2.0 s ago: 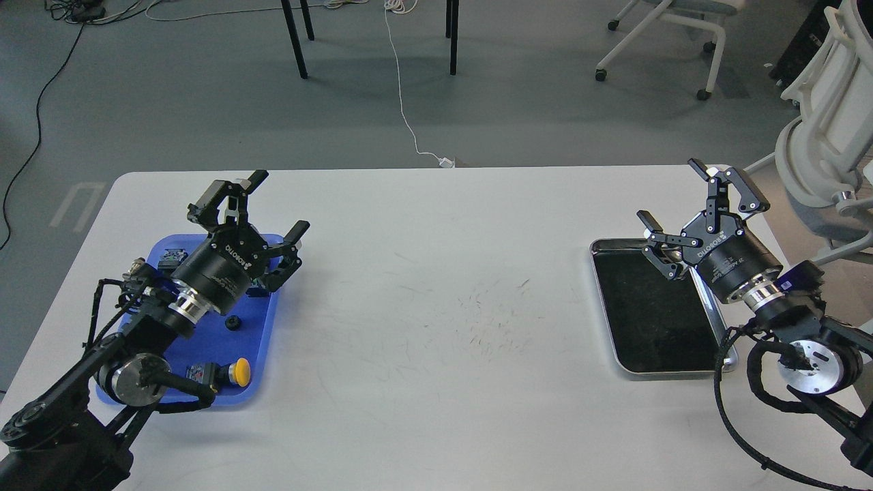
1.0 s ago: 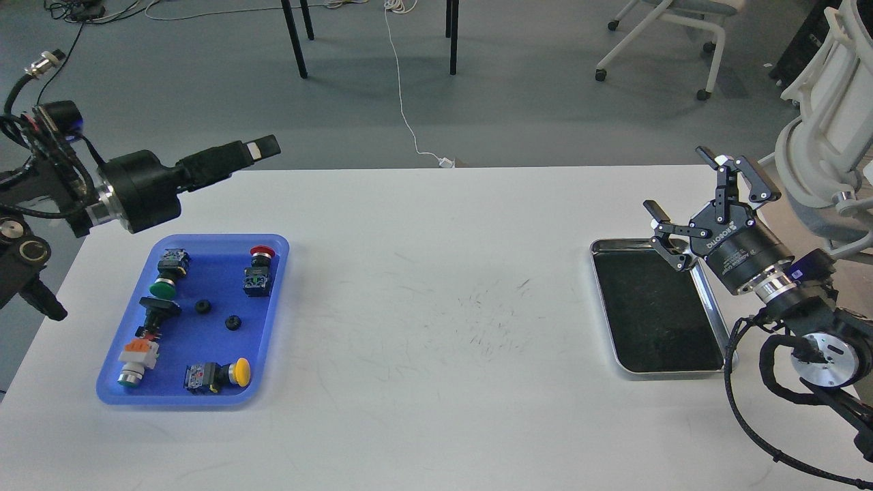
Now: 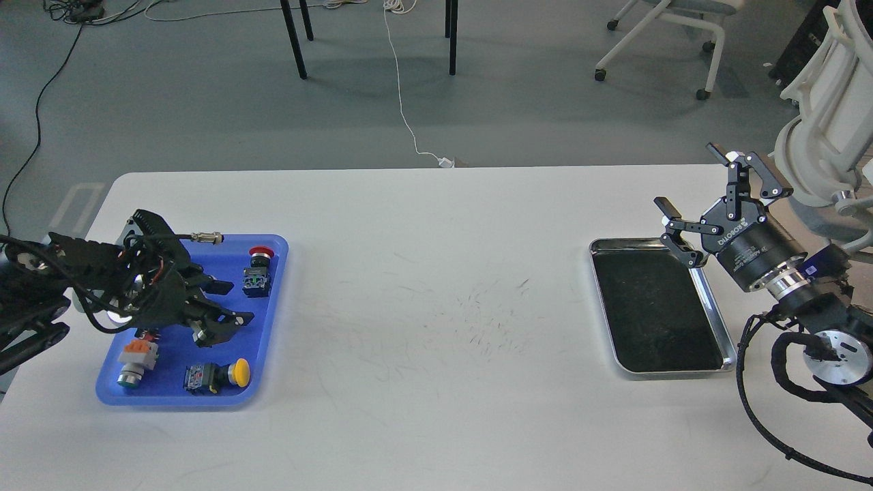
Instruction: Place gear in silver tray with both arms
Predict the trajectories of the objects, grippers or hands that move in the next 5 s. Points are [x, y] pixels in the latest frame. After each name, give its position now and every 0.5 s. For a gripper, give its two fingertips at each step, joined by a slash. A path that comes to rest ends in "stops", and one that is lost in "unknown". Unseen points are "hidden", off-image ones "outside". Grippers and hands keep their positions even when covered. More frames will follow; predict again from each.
robot's left gripper: [250, 317]/[230, 291] [241, 318]/[225, 298] [251, 325]/[236, 305] [244, 328]/[229, 311] [243, 327]/[232, 314] [240, 323]/[237, 319] [237, 277]/[233, 272] [400, 245]/[398, 238] [488, 326]/[486, 319] [530, 357]/[528, 350] [504, 347]/[501, 339]
robot's right gripper: [709, 146]/[660, 195] [711, 144]/[662, 193] [715, 143]/[666, 192] [720, 141]/[670, 191] [722, 139]/[671, 189] [723, 138]/[672, 188] [726, 135]/[675, 185] [743, 78]/[685, 133] outside/[629, 39] outside/[571, 55] outside/[580, 61]

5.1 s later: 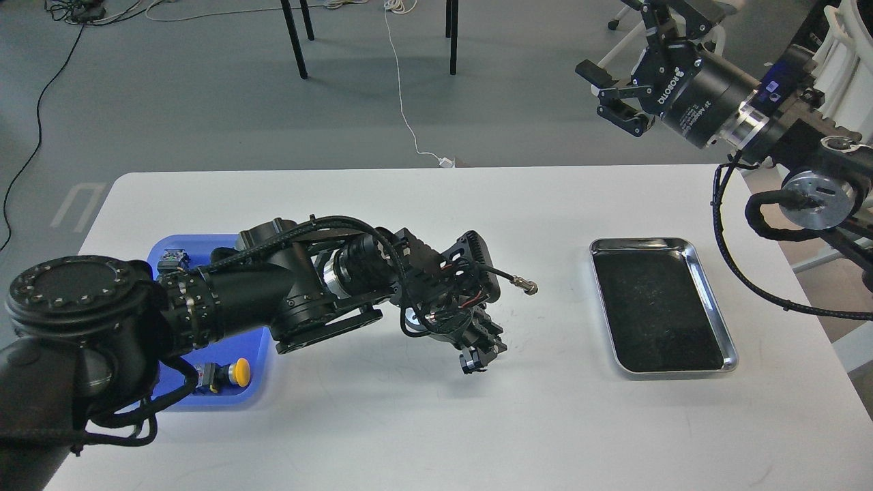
robot's left gripper: [501, 347]/[499, 338] [492, 351]/[486, 330] [492, 333]/[477, 286] [392, 142]/[377, 170] [239, 93]/[272, 141] [237, 82]/[273, 131] [238, 77]/[275, 126] [233, 74]/[271, 123] [228, 70]/[267, 120] [220, 65]/[261, 115] [222, 66]/[263, 115]
robot's right gripper: outside/[581, 62] outside/[582, 68] outside/[628, 63] [675, 105]/[664, 160] [547, 284]/[579, 265] [483, 338]/[499, 292] [475, 350]/[484, 317] [471, 356]/[479, 328] [481, 352]/[485, 336] [483, 345]/[485, 338] [536, 275]/[539, 268]

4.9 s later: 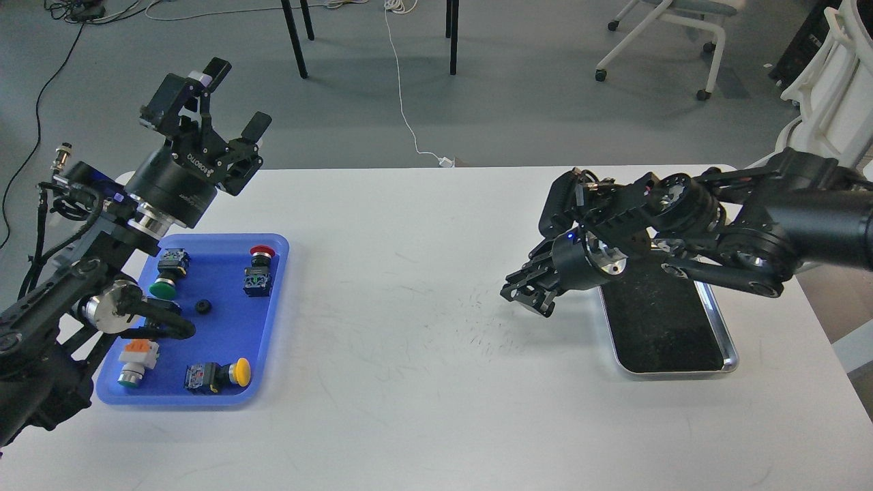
robot's left gripper: [222, 65]/[263, 115] [231, 67]/[271, 117] [230, 65]/[272, 115] [228, 63]/[269, 113] [230, 60]/[270, 111] [317, 101]/[324, 136] [399, 229]/[367, 197] [239, 299]/[211, 262] [213, 307]/[194, 284] [221, 306]/[206, 287] [218, 310]/[204, 294]
robot's right gripper: [512, 292]/[514, 285] [650, 253]/[655, 247] [668, 279]/[676, 271] [645, 285]/[659, 272] [628, 259]/[665, 234] [670, 96]/[662, 146] [725, 114]/[679, 164] stops

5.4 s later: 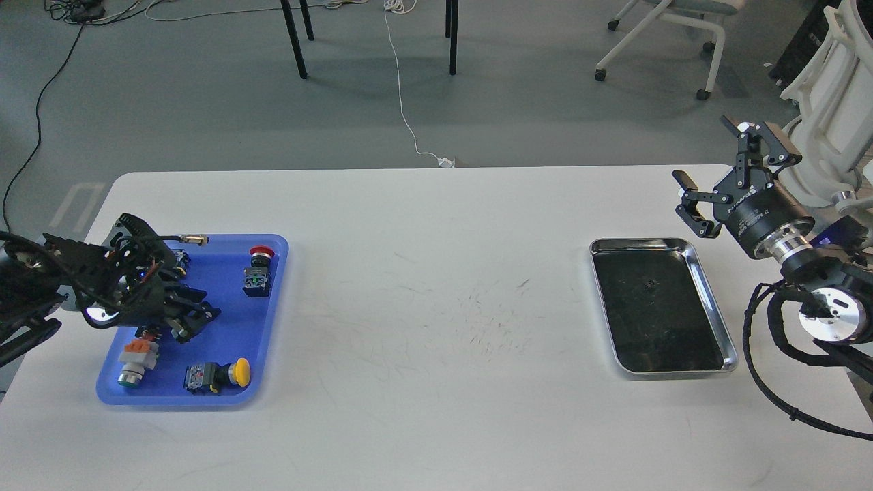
small black gear: [202, 307] hidden hidden hidden hidden hidden hidden [482, 341] stops
robot's left gripper: [217, 315]/[204, 299] [212, 310]/[207, 305] [222, 284]/[218, 278] [344, 223]/[340, 215] [450, 288]/[448, 280] [502, 350]/[501, 341] [494, 338]/[492, 329] [490, 359]/[481, 315] [466, 255]/[434, 229] [309, 77]/[325, 123] [263, 65]/[296, 118]
robot's right gripper: [724, 119]/[678, 168] [726, 118]/[680, 168] [729, 115]/[682, 165] [729, 54]/[679, 110] outside/[588, 21] outside/[563, 41] outside/[567, 46] outside/[579, 42] [657, 13]/[639, 78] [582, 231]/[615, 232] [509, 326]/[531, 287]

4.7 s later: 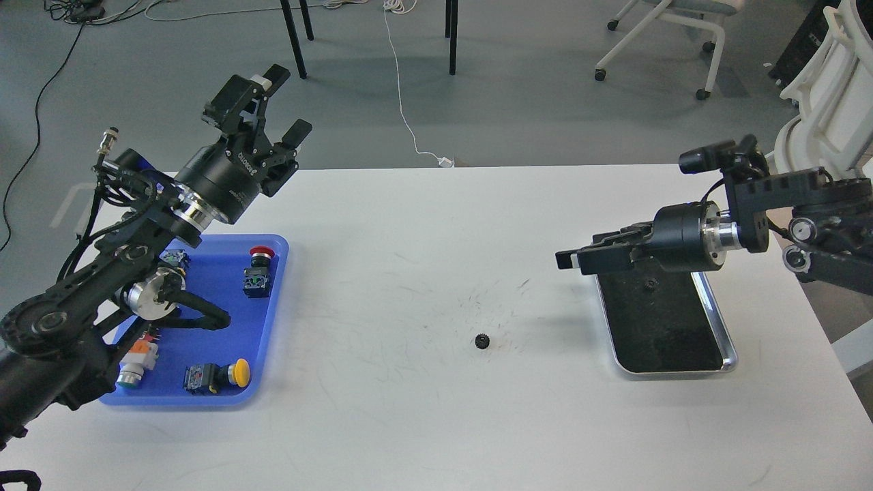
small black gear: [482, 341] [482, 341] [482, 341] [482, 341] [482, 341] hidden hidden hidden hidden [668, 337] [668, 337]
robot's left gripper: [273, 73]/[300, 124] [266, 63]/[300, 117] [270, 64]/[304, 117] [275, 64]/[310, 117] [276, 63]/[310, 117] [277, 62]/[312, 116] [289, 61]/[323, 115] [298, 59]/[333, 113] [299, 61]/[334, 116] [297, 61]/[332, 115] [313, 97]/[350, 146]
robot's right gripper: [556, 266]/[589, 247] [493, 339]/[509, 300] [476, 359]/[485, 330] [480, 352]/[487, 331] [478, 352]/[482, 340] [487, 336]/[490, 330] [622, 272]/[627, 266] [683, 324]/[689, 318] [662, 341]/[678, 325] [631, 266]/[666, 242] [675, 73]/[660, 127]

